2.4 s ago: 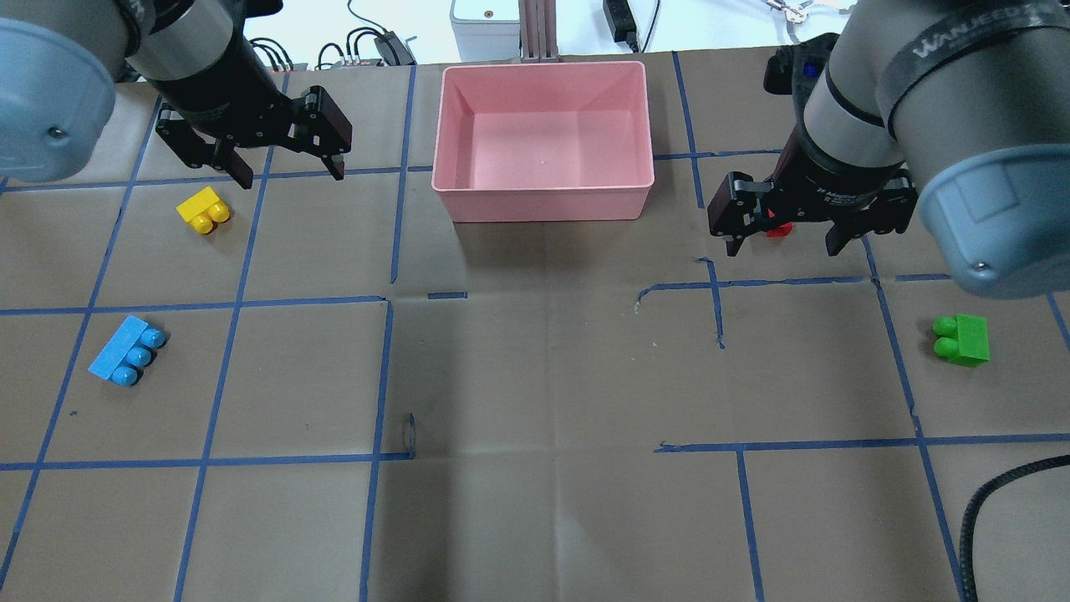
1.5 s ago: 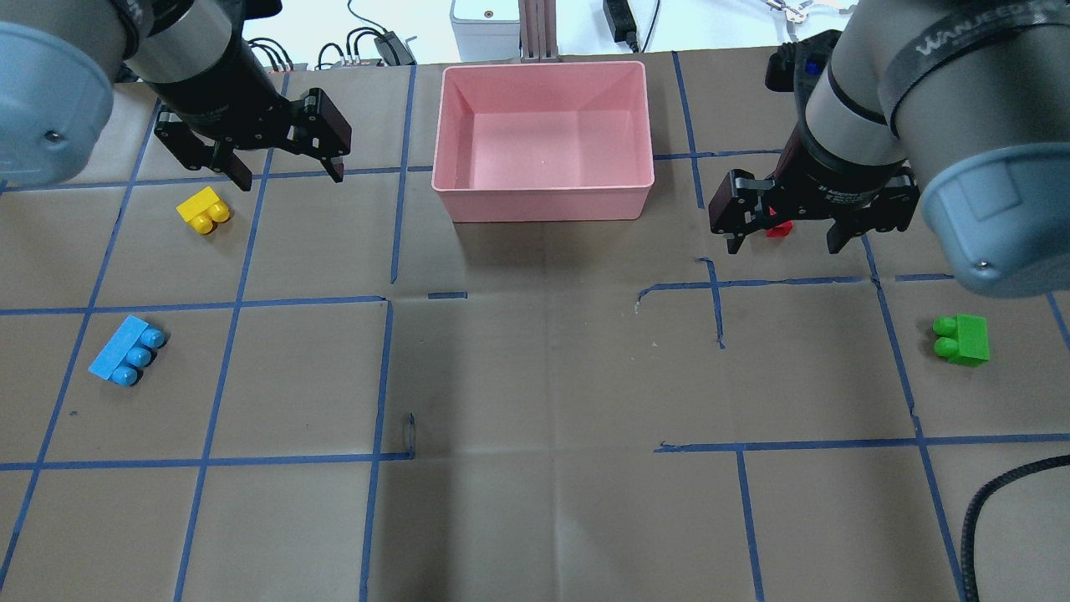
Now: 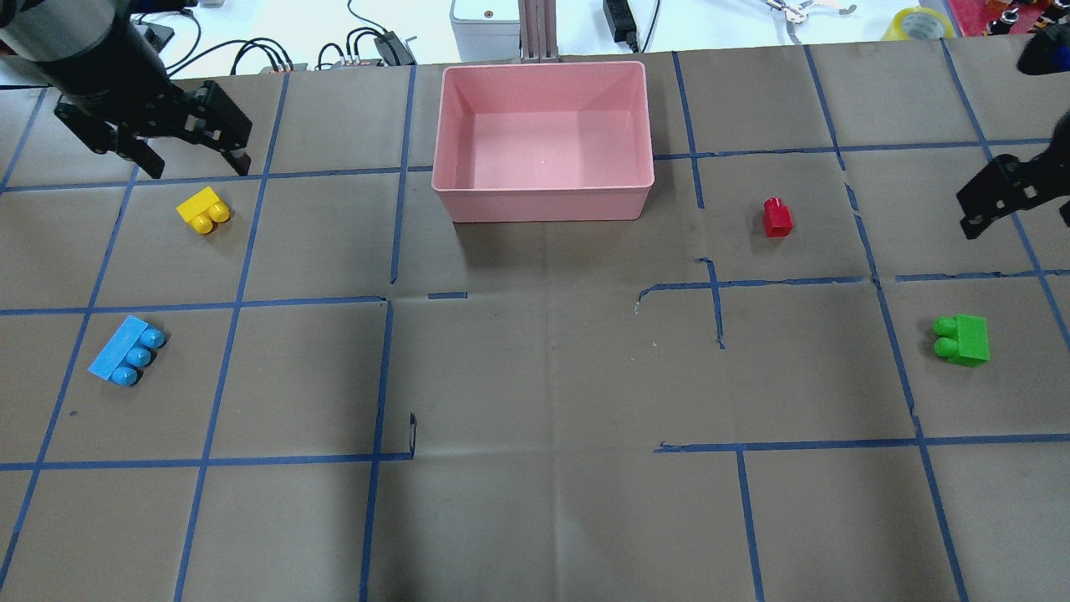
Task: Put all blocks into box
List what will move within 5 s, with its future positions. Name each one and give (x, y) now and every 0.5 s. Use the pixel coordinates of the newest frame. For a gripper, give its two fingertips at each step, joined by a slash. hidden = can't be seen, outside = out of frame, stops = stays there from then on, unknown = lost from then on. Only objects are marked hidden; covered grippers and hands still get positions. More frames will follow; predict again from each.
blue block: (127, 350) (127, 350) (127, 350) (127, 350) (127, 350) (127, 350) (127, 350) (127, 350) (122, 348) (115, 293) (108, 233)
green block: (961, 339) (961, 339) (961, 339) (961, 339) (961, 339) (961, 339) (961, 339) (961, 339) (963, 341) (987, 325) (1012, 307)
robot's left gripper: (166, 174)/(245, 171) (31, 227)/(97, 234) (7, 281)/(63, 295) (58, 296)/(105, 312) (97, 319)/(141, 335) (117, 333)/(158, 353) (121, 330)/(160, 354) (124, 336)/(159, 359) (125, 340)/(152, 357) (93, 311)/(121, 329) (55, 228)/(91, 242)
robot's right gripper: (966, 230)/(1058, 220) (1016, 249)/outside (975, 271)/(1045, 277) (964, 312)/(1031, 315) (954, 335)/(1020, 335) (948, 335)/(1013, 334) (944, 330)/(1009, 330) (938, 333)/(1001, 333) (933, 334)/(994, 335) (942, 336)/(977, 336) (974, 320)/(986, 320)

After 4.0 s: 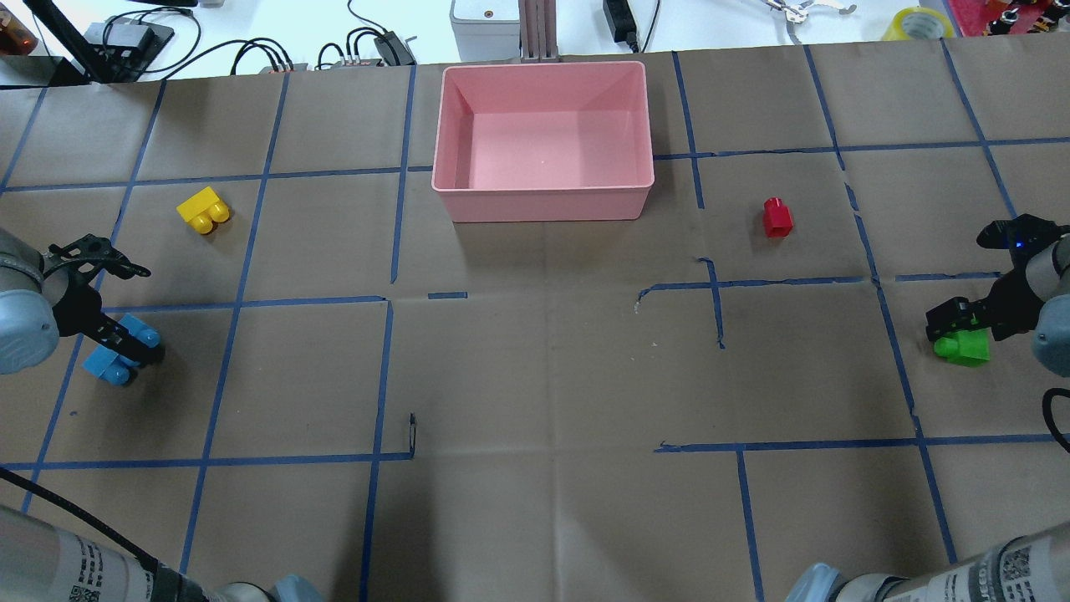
blue block: (122, 348) (115, 289) (107, 230) (143, 163) (277, 78) (395, 92) (482, 121) (495, 167) (502, 172) stops
green block: (963, 341) (989, 324) (1014, 306) (1025, 265) (1004, 170) (818, 115) (664, 79) (611, 90) (578, 113) (565, 122) (565, 122)
robot's left gripper: (125, 339)/(151, 356) (89, 306)/(117, 324) (58, 223)/(95, 236) (150, 148)/(193, 151) (297, 61)/(342, 59) (433, 69)/(476, 65) (463, 108)/(502, 105) (442, 88)/(502, 82) (359, 48)/(424, 40) (225, 63)/(291, 62) (148, 90)/(208, 94)
robot's right gripper: (933, 334)/(994, 335) (943, 336)/(977, 336) (977, 318)/(988, 318) (1002, 272)/(1014, 271) (941, 153)/(954, 151) (748, 88)/(759, 86) (636, 78)/(645, 77) (589, 83)/(608, 83) (577, 77)/(625, 78) (658, 80)/(714, 80) (774, 113)/(837, 103)

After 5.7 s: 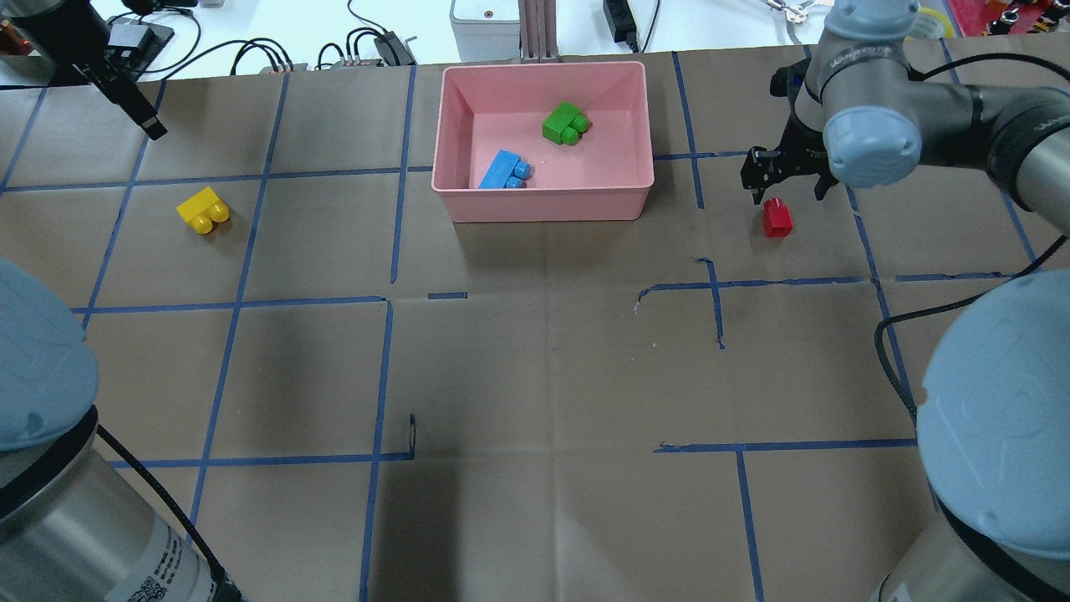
red block: (776, 217) (775, 217) (777, 206) (761, 161) (665, 105) (574, 111) (560, 162) stops
yellow block: (204, 209) (204, 209) (205, 209) (207, 209) (208, 210) (209, 210) (194, 190) (161, 143) (181, 110) (287, 109) (393, 108)
robot's left gripper: (127, 105)/(160, 136) (148, 132)/(171, 165) (180, 179)/(204, 210) (191, 205)/(214, 234) (193, 205)/(216, 234) (199, 211)/(215, 231) (182, 188)/(201, 208) (128, 128)/(158, 143) (156, 116)/(198, 117) (275, 105)/(319, 97) (412, 94)/(455, 86)
robot's right gripper: (759, 199)/(816, 196) (746, 226)/(797, 224) (764, 226)/(789, 224) (766, 170)/(789, 168) (646, 107)/(667, 109) (557, 105)/(576, 108) (545, 103)/(597, 111) (659, 112)/(728, 112) (754, 200)/(842, 192) (765, 279)/(858, 275) (764, 280)/(860, 281)

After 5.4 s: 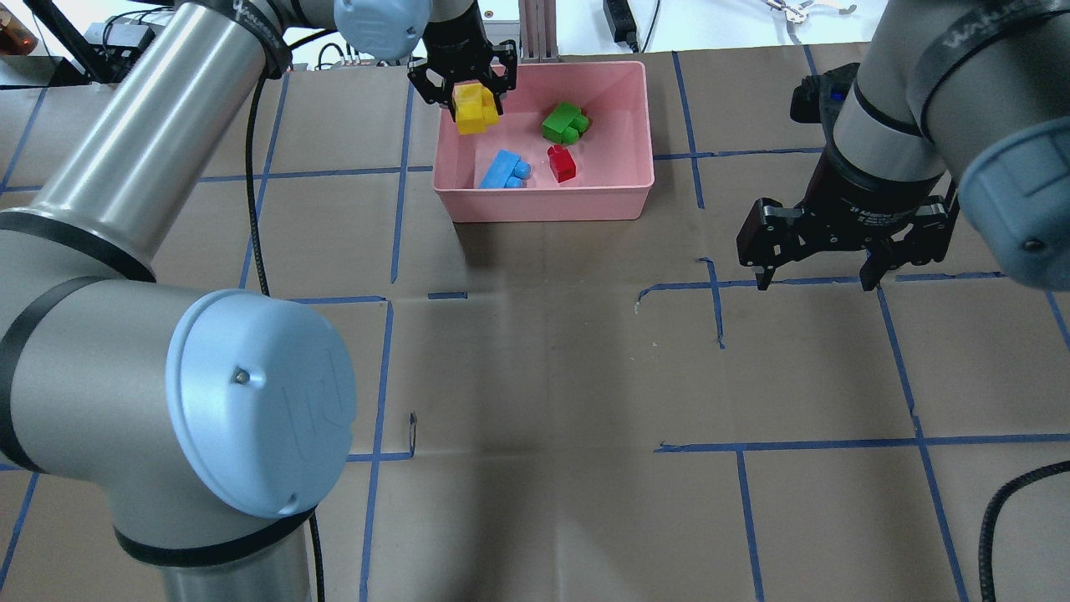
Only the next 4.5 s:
yellow block: (473, 107) (473, 146) (473, 159) stops
robot's left gripper: (457, 116)/(495, 109) (466, 131)/(511, 124) (437, 101)/(498, 93) (349, 107)/(420, 103) (277, 151)/(357, 149) (265, 176)/(348, 175) (256, 187)/(339, 189) (237, 184)/(320, 186) stops
robot's right gripper: (764, 283)/(859, 283) (763, 281)/(858, 282) (765, 271)/(860, 272) (761, 233)/(854, 234) (764, 220)/(857, 221) (764, 199)/(857, 201) (762, 212)/(854, 213) (758, 225)/(849, 224) stops

